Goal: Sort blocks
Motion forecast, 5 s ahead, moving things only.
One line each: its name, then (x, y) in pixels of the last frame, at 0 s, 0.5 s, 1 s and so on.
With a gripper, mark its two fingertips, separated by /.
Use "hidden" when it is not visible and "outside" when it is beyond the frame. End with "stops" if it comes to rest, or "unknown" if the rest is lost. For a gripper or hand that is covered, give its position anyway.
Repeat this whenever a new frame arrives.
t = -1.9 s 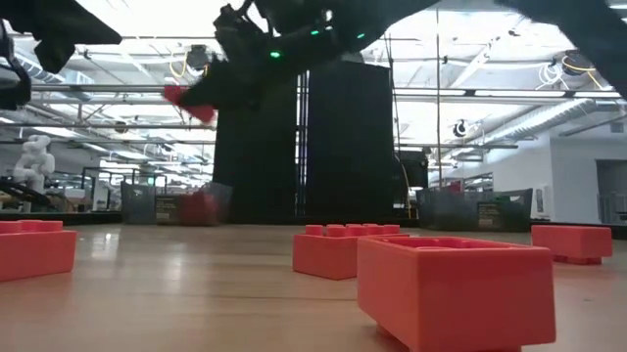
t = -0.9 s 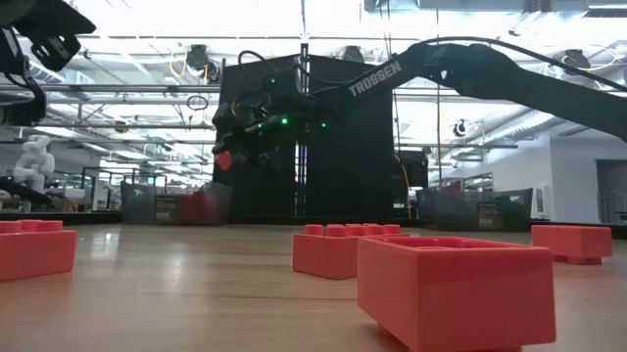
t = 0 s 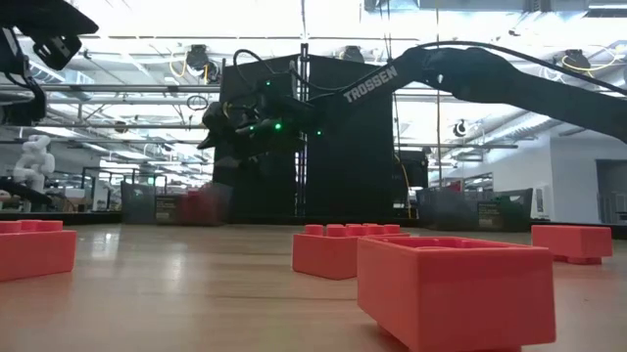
red toy brick: (571, 244) (571, 244) (571, 244) (571, 244) (571, 244) (571, 244) (570, 244) (546, 241) (421, 182) (320, 162) (231, 155)
robot's left gripper: (97, 29)/(97, 29) (84, 5)/(84, 5) outside outside outside outside outside outside (57, 7)/(57, 7) outside outside
robot's right gripper: (203, 147)/(217, 163) (208, 39)/(206, 58) (352, 35)/(344, 55) (497, 48)/(492, 63) (540, 108)/(526, 128) (590, 154)/(531, 186) (612, 240)/(540, 252) (539, 266)/(521, 265) (445, 214)/(440, 219) (245, 73)/(253, 81) (200, 125)/(207, 133)

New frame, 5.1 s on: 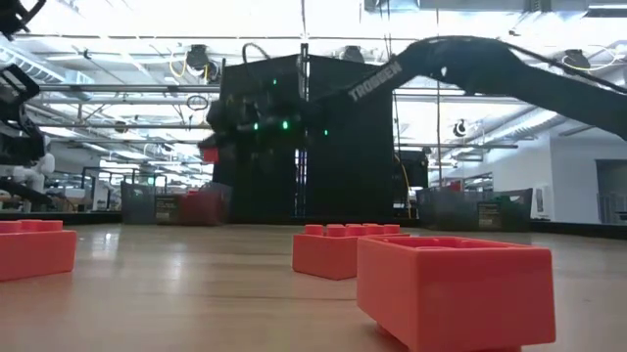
red toy brick: (213, 154) (217, 164) (208, 198) stops
red toy brick: (351, 251) (351, 251) (351, 251) (351, 251) (351, 251) (351, 251) (351, 251) (351, 251) (351, 251) (299, 234) (202, 134)
robot's left gripper: outside outside (6, 47)/(6, 47) (7, 45)/(7, 45) (22, 54)/(22, 54) (55, 79)/(55, 79) stops
robot's right gripper: (205, 145)/(212, 153) (213, 155)/(220, 165) (201, 121)/(210, 138) (310, 58)/(303, 80) (491, 59)/(471, 84) (407, 67)/(396, 78) (405, 119)/(357, 146) (407, 160)/(328, 195) (379, 283)/(331, 271) (307, 246)/(300, 245) (199, 148)/(206, 151)

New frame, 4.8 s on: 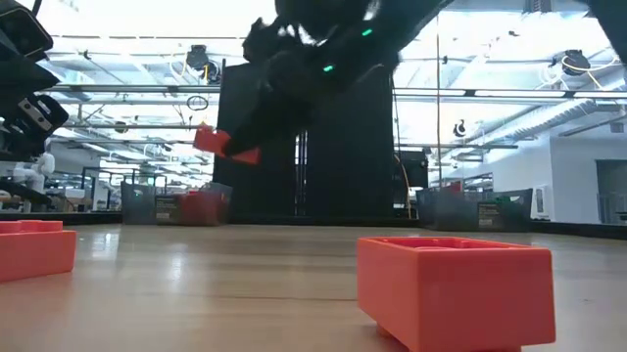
red toy brick: (226, 146) (167, 117) (201, 156) (201, 180) (195, 190) stops
robot's left gripper: (53, 81)/(53, 81) (53, 82)/(53, 82) (58, 85)/(58, 85) (59, 86)/(59, 86) (59, 86)/(59, 86) (59, 89)/(59, 89) (60, 92)/(60, 92) (57, 96)/(57, 96) (58, 100)/(58, 100) (54, 103)/(54, 103) (52, 106)/(52, 106)
robot's right gripper: (230, 158)/(233, 160) (166, 123)/(175, 128) (198, 157)/(206, 164) (205, 156)/(220, 170) (187, 100)/(196, 117) (276, 58)/(268, 75) (240, 55)/(219, 65) (88, 34)/(55, 33) (18, 61)/outside outside (25, 260)/(4, 248)

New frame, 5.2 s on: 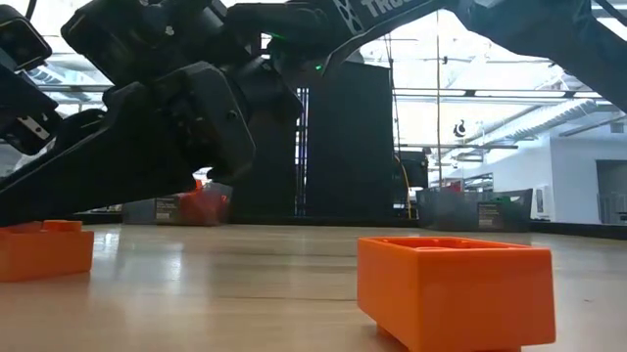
red toy brick: (42, 251) (37, 250) (34, 250) (80, 220) (157, 168) (222, 125) (205, 154) (218, 174) (211, 192) stops
robot's left gripper: (52, 107)/(52, 107) (52, 107)/(52, 107) (57, 108)/(57, 108) (59, 109)/(59, 109) (62, 109)/(62, 109) (76, 108)/(76, 108) (77, 109)/(77, 109) (77, 115)/(77, 115) stops
robot's right gripper: (41, 281)/(15, 269) (61, 150)/(33, 157) (56, 261)/(19, 249) (39, 270)/(27, 265) (152, 154)/(158, 159) (212, 124)/(220, 130) (200, 151)/(206, 160) (214, 170)/(221, 178) (205, 160)/(220, 177) outside/(221, 5) outside

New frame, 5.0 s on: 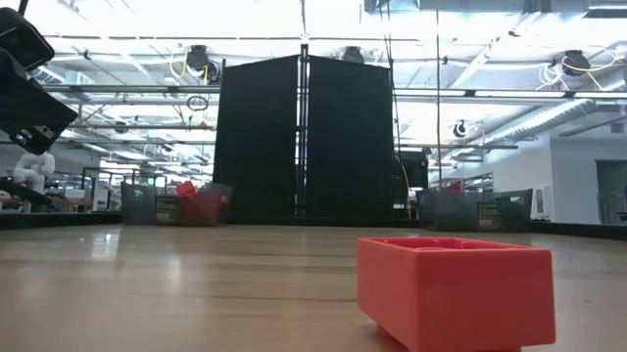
red toy brick: (456, 295) (456, 295) (456, 295) (456, 295) (420, 279) (361, 253) (267, 188) (224, 140) (216, 153) (221, 157) (198, 187)
robot's left gripper: (73, 116)/(73, 116) (73, 117)/(73, 117) (68, 116)/(68, 116) (55, 119)/(55, 119) (42, 121)/(42, 121) (41, 124)/(41, 124) (42, 124)/(42, 124) (47, 128)/(47, 128) (52, 129)/(52, 129) (53, 129)/(53, 129) (52, 123)/(52, 123)
robot's right gripper: outside outside/(478, 1) (528, 94)/(441, 166) (509, 67)/(380, 184) (494, 350)/(377, 317) (384, 329)/(368, 316) (264, 199)/(272, 201) (193, 120)/(202, 125) (214, 161)/(222, 168) (216, 156)/(223, 163) (207, 144)/(220, 161)

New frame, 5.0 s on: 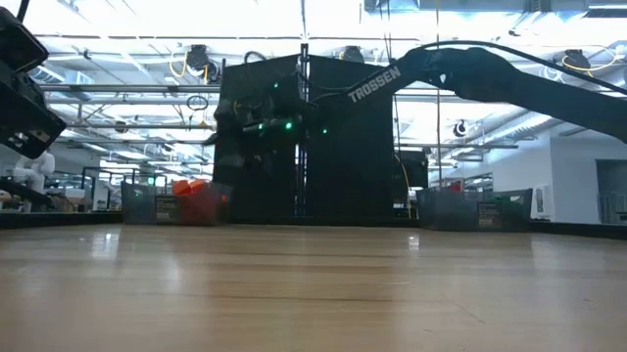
red toy brick: (182, 190) (182, 190) (182, 190) (181, 190) (177, 192) (172, 197) stops
red toy brick: (198, 187) (197, 187) (197, 187) (196, 187) (193, 189) (190, 194) stops
robot's left gripper: (52, 123)/(52, 123) (69, 42)/(69, 42) outside outside outside outside outside outside outside (79, 59)/(79, 59) (142, 87)/(142, 87)
robot's right gripper: (207, 144)/(220, 161) outside/(267, 4) outside outside outside outside/(501, 25) (517, 59)/(494, 87) (518, 60)/(494, 87) (518, 60)/(494, 87) (519, 59)/(494, 82) (519, 76)/(493, 89)

